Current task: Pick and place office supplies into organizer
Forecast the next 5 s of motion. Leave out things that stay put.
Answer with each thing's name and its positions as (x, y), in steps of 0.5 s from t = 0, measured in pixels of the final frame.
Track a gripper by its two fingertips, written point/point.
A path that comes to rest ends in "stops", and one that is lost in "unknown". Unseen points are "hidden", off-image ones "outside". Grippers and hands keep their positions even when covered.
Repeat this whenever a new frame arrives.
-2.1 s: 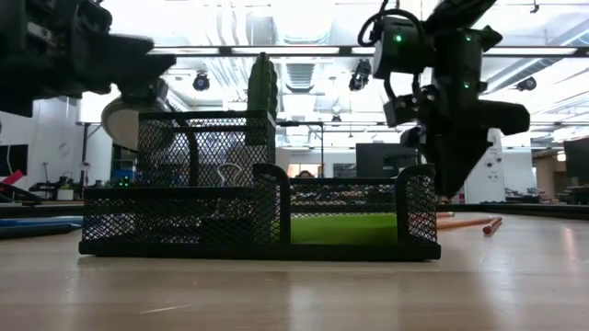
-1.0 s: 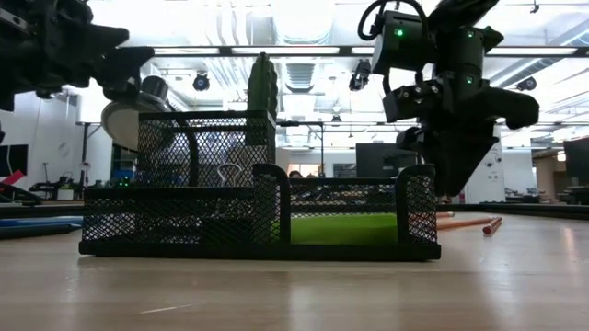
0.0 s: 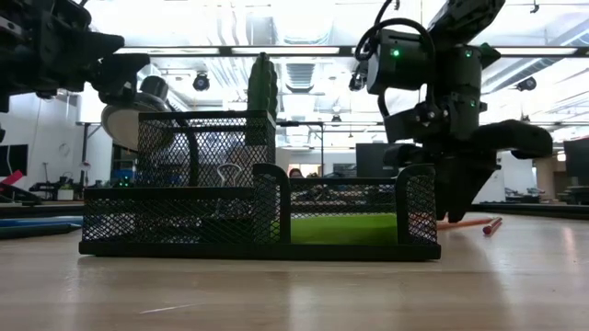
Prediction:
orange pencil: (455, 224) (462, 224) (469, 224) (467, 223) (405, 171) (352, 124) (294, 32) (260, 11) (260, 24) (260, 49) (255, 72)
orange pencil: (493, 225) (505, 226) (517, 226) stops
robot's right gripper: (450, 226)/(438, 224) (450, 233)/(442, 231) (446, 232)/(445, 232) (439, 229)/(439, 229) (381, 171)/(381, 171) (321, 106)/(321, 106) outside outside outside outside/(261, 0) (254, 32)/(254, 32)

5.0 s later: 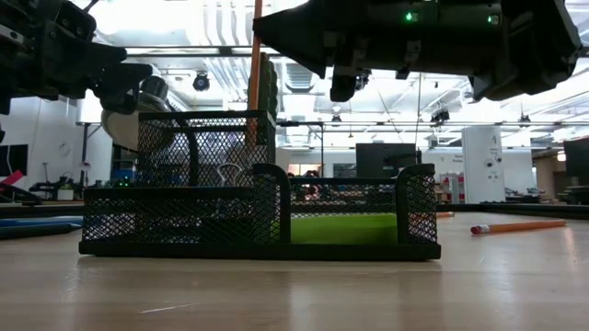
orange pencil: (255, 72) (255, 89) (254, 107) (244, 127) (224, 146) (210, 147) (195, 148) (190, 148) stops
robot's left gripper: (147, 75)/(126, 64) (147, 75)/(126, 64) (147, 75)/(126, 64) (147, 75)/(126, 64) (147, 75)/(126, 64) (147, 75)/(126, 64) (147, 73)/(126, 61) (147, 71)/(127, 59) (148, 57)/(129, 50) stops
robot's right gripper: (254, 32)/(254, 32) (251, 56)/(251, 56) (247, 79)/(247, 79) (245, 77)/(247, 80) (243, 65)/(247, 71) outside (342, 13)/(341, 18) (399, 32)/(395, 36) (447, 106)/(437, 107) (500, 152)/(479, 154) (493, 215)/(474, 211)

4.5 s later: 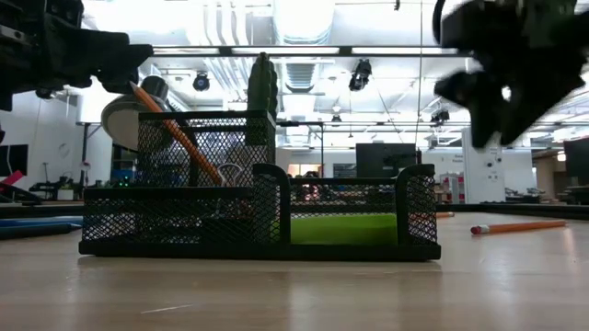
orange pencil: (519, 226) (519, 226) (519, 226) (517, 226) (520, 226) (526, 227) (520, 224) (508, 210) (453, 158) (360, 89) (301, 21)
robot's left gripper: (149, 56)/(129, 49) (150, 56)/(130, 49) (151, 58)/(132, 51) (151, 58)/(132, 51) (151, 58)/(132, 51) (151, 58)/(132, 51) (151, 58)/(132, 51) (151, 58)/(132, 51) (151, 57)/(132, 50) (150, 53)/(132, 45) (150, 42)/(132, 34)
robot's right gripper: (500, 152)/(479, 154) (493, 215)/(474, 211) (510, 226)/(493, 224) (505, 238)/(488, 235) (492, 236)/(479, 234) (478, 234)/(477, 234) (472, 233)/(471, 233) (467, 218)/(467, 218) (404, 142)/(404, 142) (311, 53)/(311, 53) outside

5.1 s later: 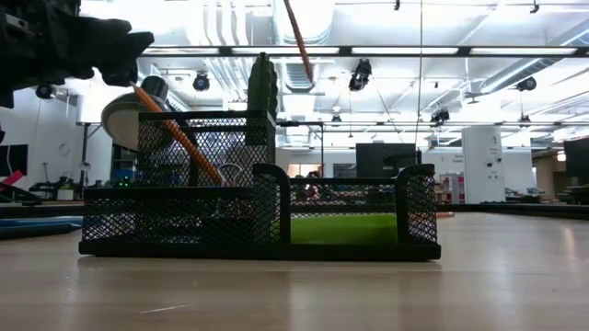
orange pencil: (289, 7) (254, 30) (218, 53) (198, 76) (201, 98) (205, 121) (181, 137) (175, 140) stops
robot's right gripper: outside outside outside outside (186, 49)/(186, 50) (185, 64)/(186, 66) (184, 60)/(189, 69) (231, 16)/(233, 23) (319, 101)/(322, 101) (394, 166)/(390, 164) (409, 186)/(397, 182)

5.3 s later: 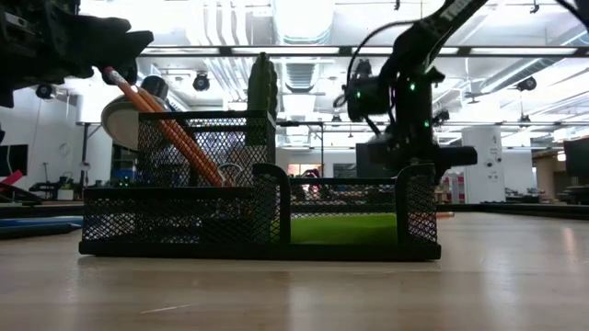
orange pencil: (420, 216) (420, 216) (420, 216) (424, 216) (417, 213) (393, 177) (364, 132) (301, 26) (288, 6) (251, 3) (209, 17)
robot's left gripper: (150, 41)/(131, 32) (150, 41)/(131, 32) (150, 40)/(131, 32) (149, 39)/(131, 31) (148, 30)/(130, 20) stops
robot's right gripper: (419, 209)/(409, 206) (426, 218)/(416, 216) (425, 219)/(418, 218) (420, 221)/(417, 221) (411, 218)/(411, 218) (392, 204)/(391, 204) (342, 125)/(342, 125) (288, 2)/(289, 2) outside outside outside

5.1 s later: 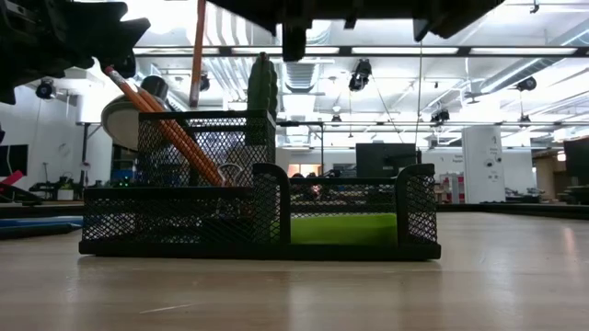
orange pencil: (201, 20) (206, 78) (213, 100) (217, 108) (218, 119) (206, 131) (182, 135) (172, 137) stops
robot's right gripper: outside (200, 55)/(201, 56) (200, 78)/(200, 78) (204, 88)/(205, 89) (208, 96)/(208, 96) (207, 93)/(210, 99) (225, 24)/(226, 34) (314, 61)/(317, 65) (340, 114)/(350, 118) (349, 147)/(366, 153) (343, 188)/(363, 194)

